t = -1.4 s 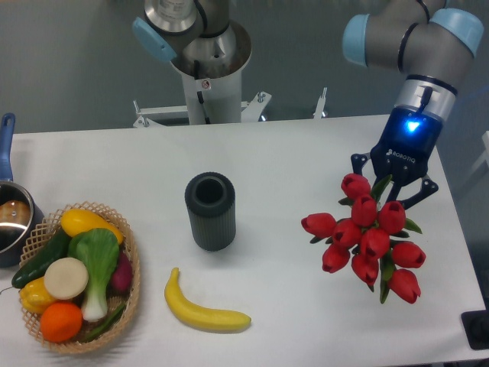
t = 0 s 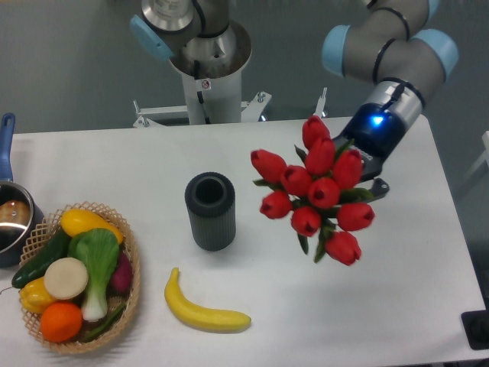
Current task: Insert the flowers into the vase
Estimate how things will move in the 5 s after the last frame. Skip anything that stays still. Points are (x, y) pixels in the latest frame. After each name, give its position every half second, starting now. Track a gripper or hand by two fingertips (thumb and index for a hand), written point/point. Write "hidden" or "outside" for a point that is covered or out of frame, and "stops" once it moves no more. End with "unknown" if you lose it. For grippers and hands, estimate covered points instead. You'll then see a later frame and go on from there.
red tulip bouquet: (315, 191) (251, 156) (202, 136) (195, 144) (198, 158) (201, 167) (206, 180) (210, 190) (211, 191) (211, 192) (206, 190)
gripper: (317, 222)/(305, 214) (261, 193)/(251, 185) (213, 174)/(204, 165) (201, 173)/(192, 164) (205, 185)/(196, 175) (205, 189)/(196, 179) (211, 193)/(201, 183) (215, 202)/(205, 192) (217, 202)/(207, 192) (217, 204)/(207, 194) (214, 202)/(203, 191)

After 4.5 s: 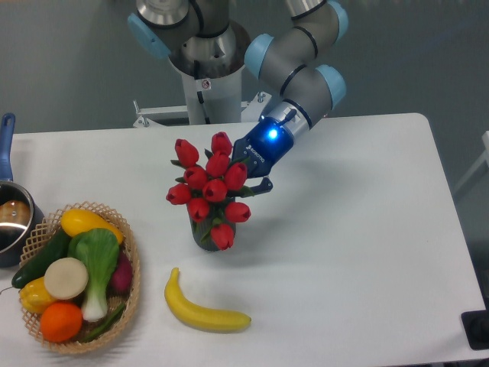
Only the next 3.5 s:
human hand: outside outside outside outside outside outside (175, 344)/(183, 330) (187, 231)/(250, 213)
gripper: (217, 204)/(207, 194) (214, 202)/(203, 191) (226, 206)/(201, 182) (233, 200)/(198, 169) (257, 185)/(219, 159) (276, 174)/(237, 153) (391, 145)/(342, 137) outside/(444, 122)

